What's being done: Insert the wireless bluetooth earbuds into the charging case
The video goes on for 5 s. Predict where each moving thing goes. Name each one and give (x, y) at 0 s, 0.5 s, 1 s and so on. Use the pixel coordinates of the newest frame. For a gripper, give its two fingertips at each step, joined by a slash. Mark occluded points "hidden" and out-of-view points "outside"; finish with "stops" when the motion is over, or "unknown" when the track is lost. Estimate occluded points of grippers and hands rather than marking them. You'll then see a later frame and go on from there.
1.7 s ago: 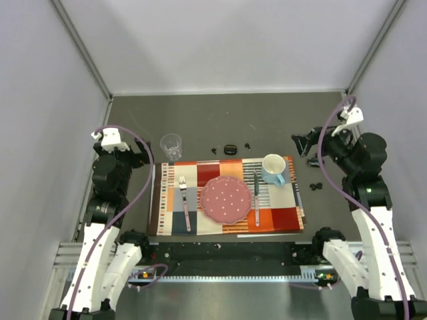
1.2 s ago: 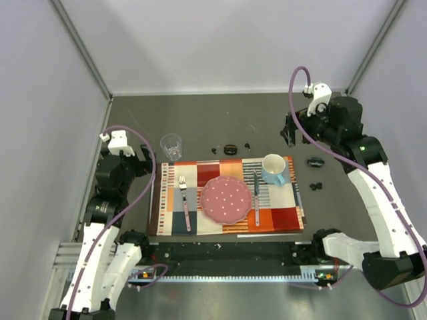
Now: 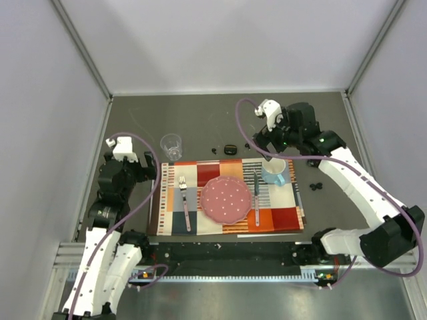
robot's right gripper: (257, 149)/(273, 131) (246, 139)/(262, 124) (254, 153)/(269, 136) (247, 143)/(262, 129) (242, 150)/(253, 133) (234, 153)/(239, 134) (232, 150)/(235, 132) (233, 155)/(235, 137) (231, 152)/(233, 136) (232, 155)/(234, 137) (228, 151)/(228, 132)

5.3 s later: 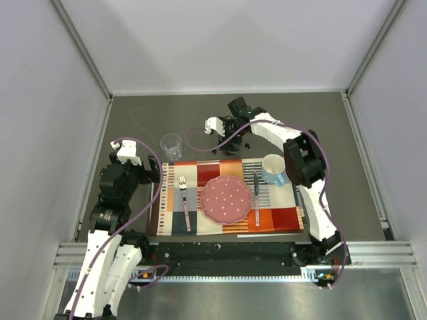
black earbud charging case: (230, 149) (230, 149) (230, 149) (230, 149) (230, 149) (230, 149) (230, 149) (230, 149) (230, 149) (230, 149) (227, 133)
robot's right gripper: (226, 154)/(225, 136) (228, 156)/(227, 141) (228, 152)/(228, 142) (230, 153)/(232, 143) (230, 158)/(232, 141) (233, 153)/(230, 136) (234, 154)/(231, 137) (234, 156)/(230, 140) (234, 156)/(230, 143) (233, 153)/(231, 147) (227, 135)/(228, 128)

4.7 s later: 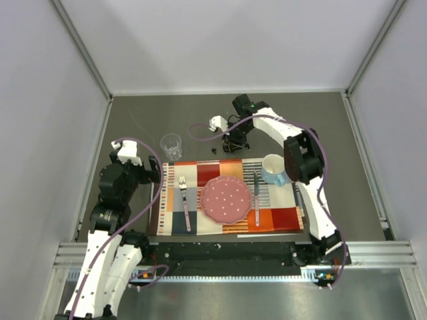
black earbud charging case: (229, 147) (225, 120) (224, 164) (225, 166) (225, 167) (225, 168) (225, 168) (219, 166) (212, 165) stops
robot's left gripper: (136, 159)/(161, 162) (150, 153)/(171, 157) (176, 151)/(188, 155) (208, 169)/(218, 176) (215, 166)/(225, 170) (223, 167)/(230, 170) (225, 168)/(230, 171) (225, 170)/(228, 172) (209, 163)/(213, 167) stops
robot's right gripper: (231, 151)/(230, 144) (226, 126)/(228, 117) (225, 167)/(228, 157) (226, 170)/(230, 161) (225, 173)/(229, 164) (225, 174)/(229, 165) (224, 175)/(228, 166) (222, 178)/(232, 160) (237, 169)/(256, 155) (228, 160)/(233, 166) (215, 159)/(216, 172)

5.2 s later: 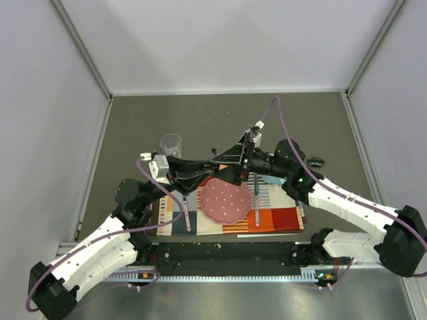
black earbud charging case: (210, 166) (209, 166) (210, 166) (210, 167) (210, 167) (210, 167) (207, 171) stops
robot's left gripper: (210, 163)/(213, 170) (210, 163)/(212, 170) (210, 162)/(213, 168) (212, 162)/(217, 173) (213, 165)/(216, 171) (214, 165)/(217, 171) (209, 168)/(212, 174) (209, 167)/(212, 174) (213, 173)/(215, 179) stops
robot's right gripper: (211, 160)/(212, 174) (210, 162)/(211, 171) (210, 163)/(210, 169) (211, 165)/(211, 171) (212, 165)/(212, 171) (212, 164)/(212, 172) (222, 163)/(229, 164) (215, 177)/(225, 176) (211, 172)/(220, 173) (211, 173)/(218, 172) (212, 178)/(220, 177)

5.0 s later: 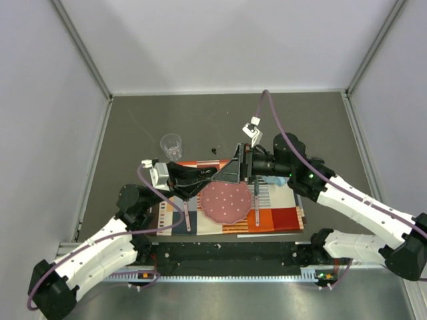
black earbud charging case: (207, 173) (209, 174) (208, 171) (207, 169) (207, 169) (208, 169) (209, 166) (209, 166) (208, 166) (192, 168) (188, 173)
robot's left gripper: (211, 170)/(214, 176) (215, 174)/(216, 181) (211, 170)/(213, 177) (211, 169)/(213, 176) (212, 170)/(214, 177) (212, 169)/(214, 176) (209, 166)/(213, 175) (212, 167)/(214, 174) (210, 167)/(213, 174) (196, 168)/(199, 174) (191, 172)/(195, 179)
robot's right gripper: (212, 178)/(220, 177) (210, 172)/(217, 173) (212, 174)/(216, 176) (212, 173)/(215, 176) (208, 173)/(209, 175) (210, 173)/(210, 175) (211, 171)/(211, 173) (211, 171)/(211, 173) (211, 170)/(211, 177) (229, 162)/(236, 164) (238, 147)/(255, 148)

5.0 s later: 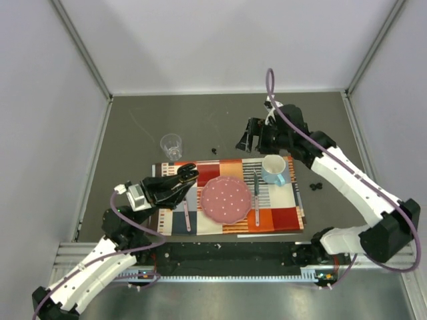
robot's right gripper: (238, 147)/(255, 148) (235, 140)/(252, 138) (242, 139)/(252, 138) (244, 143)/(251, 142) (245, 147)/(251, 146) (245, 146)/(250, 145) (246, 146)/(250, 145) (247, 146)/(250, 145) (248, 145)/(250, 145) (241, 133)/(243, 132) (239, 134)/(241, 134)

